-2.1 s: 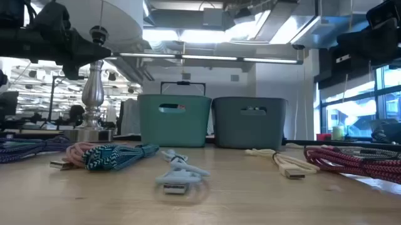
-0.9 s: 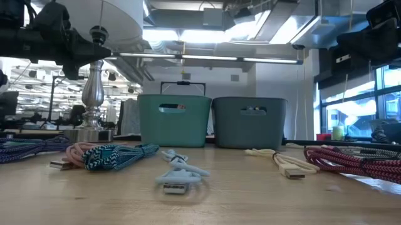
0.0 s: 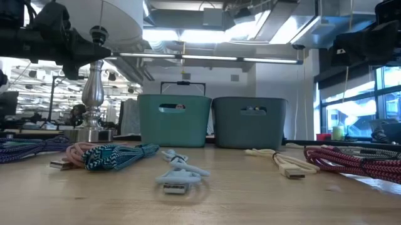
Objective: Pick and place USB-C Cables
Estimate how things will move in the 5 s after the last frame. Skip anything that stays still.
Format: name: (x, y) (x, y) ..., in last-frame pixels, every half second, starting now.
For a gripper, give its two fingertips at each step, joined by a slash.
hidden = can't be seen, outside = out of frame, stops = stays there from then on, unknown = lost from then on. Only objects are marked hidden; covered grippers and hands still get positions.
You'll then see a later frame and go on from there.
robot's left gripper: (110, 54)/(110, 53) (110, 45)/(110, 45) (109, 29)/(108, 28) outside (126, 25)/(125, 24) (121, 27)/(121, 27) (123, 34)/(123, 33) (123, 39)/(123, 39) stops
robot's right gripper: (341, 37)/(339, 38) (343, 13)/(342, 14) (330, 13)/(329, 14) outside (318, 86)/(318, 86) (321, 121)/(321, 120) (313, 137)/(320, 134) (318, 152)/(324, 150) (322, 150)/(322, 150) (312, 130)/(317, 129) (308, 131)/(320, 132)

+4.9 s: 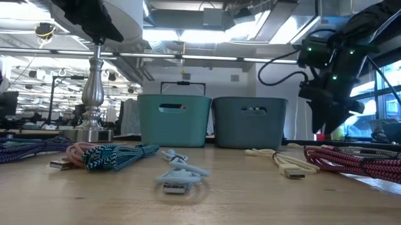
small cream coiled cable: (311, 147) (311, 147) (311, 140) (299, 104) (258, 68) hidden hidden hidden hidden hidden hidden
robot's left gripper: (122, 40)/(122, 40) (121, 41)/(121, 40) (121, 41)/(121, 40) (123, 41)/(123, 41) (123, 41)/(123, 41) (123, 41)/(123, 41) (123, 41)/(123, 41) (118, 45)/(118, 45) (117, 45)/(117, 45) (112, 41)/(112, 41) (111, 39)/(111, 39)
robot's right gripper: (310, 132)/(322, 134) (314, 147)/(326, 146) (328, 147)/(329, 147) (290, 92)/(291, 92) (249, 82)/(250, 82) (244, 119)/(244, 119) (236, 115)/(244, 116) (260, 72)/(266, 74) (349, 20)/(343, 44) outside outside

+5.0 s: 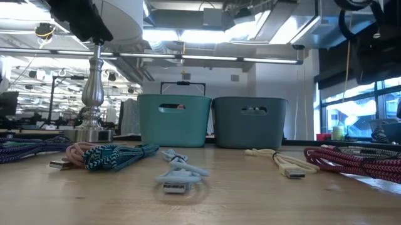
red braided cable: (356, 164) (348, 165) stops
light gray coiled cable: hidden (363, 157) hidden hidden (273, 26) (241, 58) (240, 81) hidden hidden hidden hidden
robot's left gripper: (111, 39)/(111, 39) (111, 39)/(111, 39) (111, 39)/(111, 39) (111, 39)/(111, 39) (111, 42)/(111, 42) (109, 26)/(109, 26) (103, 14)/(103, 14) (95, 8)/(94, 7) stops
robot's right gripper: outside outside (392, 92)/(392, 92) outside (256, 16)/(256, 16) (244, 54)/(244, 54) (239, 103)/(239, 103) (244, 126)/(244, 126) (245, 141)/(246, 141) (238, 133)/(247, 133) (244, 102)/(250, 103)

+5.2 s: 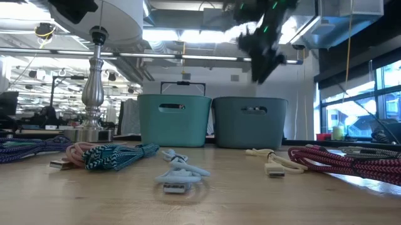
green coiled cable: (18, 146) (18, 146) (18, 146) (18, 146) (18, 146) (18, 146) (20, 131) (22, 116) (48, 20) hidden hidden
robot's left gripper: (94, 9)/(94, 8) (92, 11)/(92, 11) outside outside outside outside/(14, 141) outside/(8, 154) outside (78, 6)/(78, 5) outside outside
robot's right gripper: (254, 79)/(259, 81) outside/(311, 8) outside outside/(335, 2) outside outside outside outside outside outside outside

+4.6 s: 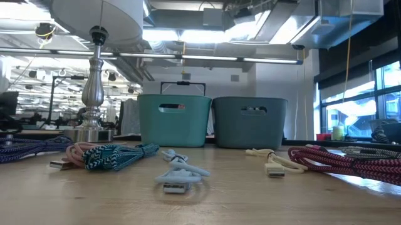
green coiled cable: hidden hidden hidden hidden hidden hidden hidden (251, 56) (250, 90) hidden hidden
robot's right gripper: outside outside outside outside outside outside outside (244, 31)/(244, 31) (232, 90)/(233, 90) (236, 131)/(237, 131) (233, 134)/(238, 135)

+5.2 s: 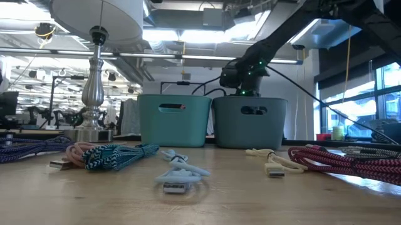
pink coiled cable: (86, 155) (86, 155) (86, 155) (86, 155) (90, 156) (98, 157) (98, 157) (97, 119) (93, 26) hidden hidden
teal braided cable: (120, 157) (120, 157) (120, 157) (120, 157) (123, 157) (129, 157) (129, 157) (131, 157) (135, 157) stops
white USB cable: (180, 172) (180, 172) (180, 172) (180, 172) (180, 172) (180, 172) (180, 172) (178, 172) (171, 172) stops
robot's left gripper: outside outside outside (110, 85)/(112, 73) (94, 164)/(106, 160) (105, 152)/(118, 146) (111, 156)/(125, 149) (118, 158)/(119, 158) (138, 27)/(138, 27) outside outside
robot's right gripper: (233, 134)/(239, 135) (240, 105)/(246, 104) (275, 28)/(278, 36) outside outside outside outside outside outside outside outside

